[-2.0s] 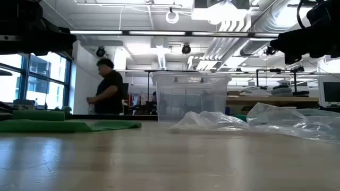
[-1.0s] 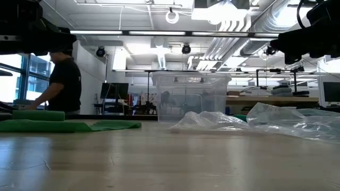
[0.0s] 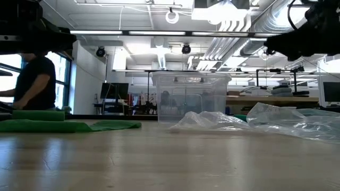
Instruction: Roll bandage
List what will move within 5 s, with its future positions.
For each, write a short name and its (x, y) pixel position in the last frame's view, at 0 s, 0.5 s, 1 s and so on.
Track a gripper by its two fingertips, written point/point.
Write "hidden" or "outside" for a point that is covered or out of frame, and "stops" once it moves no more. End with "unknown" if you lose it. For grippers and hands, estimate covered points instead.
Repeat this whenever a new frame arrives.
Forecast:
teal green bandage: (291, 120) (291, 120) (291, 120) (291, 120) (291, 120) (291, 120) (290, 119) (282, 106) (251, 75) (242, 62) (246, 60)
large clear plastic bag: (295, 123) (295, 123) (295, 123) (295, 123) (295, 123) (295, 123) (294, 122) (292, 122) (254, 120) (238, 119) (239, 121)
robot's left gripper: (75, 38)/(75, 38) (76, 39)/(76, 39) (85, 42)/(85, 42) (85, 42)/(85, 42) (85, 42)/(85, 42) (85, 42)/(85, 42) (85, 42)/(85, 42) (85, 42)/(85, 42) (78, 4)/(78, 4) outside outside
robot's right gripper: (265, 42)/(262, 47) (271, 11)/(266, 22) (265, 8)/(264, 16) (262, 63)/(262, 64) (256, 97)/(253, 97) (258, 126)/(254, 123) (260, 125)/(258, 125) (259, 97)/(258, 97) (244, 32)/(243, 32) (255, 7)/(253, 9) outside

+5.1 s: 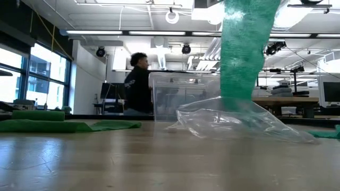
teal green bandage: (248, 59) (250, 59) (247, 59) (246, 58) (246, 58) (248, 59) (244, 59) (235, 59) (215, 63) (181, 75) (156, 79)
large clear plastic bag: (240, 121) (255, 124) (258, 126) (258, 126) (258, 126) (258, 126) (256, 125) (254, 124) (254, 125) (256, 128) (258, 130)
robot's right gripper: outside outside outside outside outside outside outside outside (282, 31)/(264, 37) (228, 53)/(214, 54) (178, 101)/(165, 98)

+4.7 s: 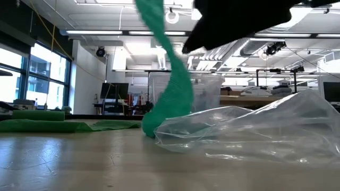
teal green bandage: (167, 80) (149, 78) (135, 77) (150, 45) (164, 29) (167, 64) (156, 70) (154, 70) (154, 70) (154, 69) (162, 68)
large clear plastic bag: (258, 130) (258, 130) (258, 130) (268, 134) (276, 138) stops
robot's left gripper: outside outside outside outside (132, 36)/(132, 36) (129, 96)/(129, 96) (113, 120)/(113, 120) (109, 132)/(106, 134) (107, 134)/(96, 142) (112, 130)/(99, 138) (127, 113)/(123, 117)
robot's right gripper: (203, 63)/(186, 63) (181, 122)/(170, 118) (188, 147)/(185, 146) outside outside outside outside outside outside outside outside

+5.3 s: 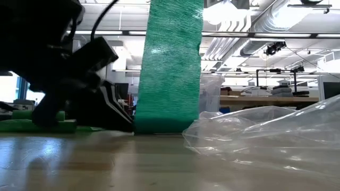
teal green bandage: (171, 67) (175, 68) (182, 67) (195, 67) (208, 71) (198, 76) (181, 77) (203, 47) (210, 70) (201, 74) (201, 70)
robot's left gripper: (136, 128)/(135, 131) (142, 131)/(141, 135) (153, 127)/(155, 129) (177, 126)/(177, 128) (179, 129)/(179, 129) (155, 135)/(155, 135) (92, 87)/(92, 87) outside outside outside outside
robot's right gripper: outside outside outside outside outside outside (215, 43)/(215, 43) (223, 48)/(225, 47) outside outside outside

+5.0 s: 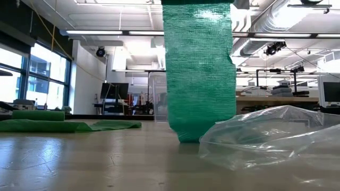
teal green bandage: (201, 70) (200, 69) (198, 69) (201, 69) (207, 70) (207, 70) (204, 63) (204, 51) (190, 58) (199, 50) (249, 57)
robot's right gripper: outside outside/(239, 4) outside outside outside outside outside outside (269, 77)/(254, 80) outside/(325, 85) outside

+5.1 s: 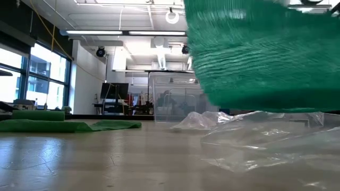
teal green bandage: (260, 59) (197, 94) (181, 97) (181, 97) (182, 97) (183, 98) (194, 66) (199, 43) (208, 60) (207, 64) (203, 65)
large clear plastic bag: (276, 140) (274, 140) (275, 140) (279, 141) (287, 146) (292, 149) stops
robot's left gripper: outside (172, 48)/(172, 49) (171, 50)/(171, 50) (171, 51)/(171, 51) (171, 51)/(171, 51) (171, 50)/(171, 50) (167, 58)/(167, 58) (165, 69)/(165, 69) (169, 107)/(169, 107) (155, 118)/(152, 122) (153, 111)/(148, 119)
robot's right gripper: outside (284, 82)/(269, 88) (227, 120)/(219, 120) (251, 130)/(244, 132) (222, 118)/(219, 119) (226, 146)/(223, 145) (243, 81)/(243, 81) outside outside outside outside

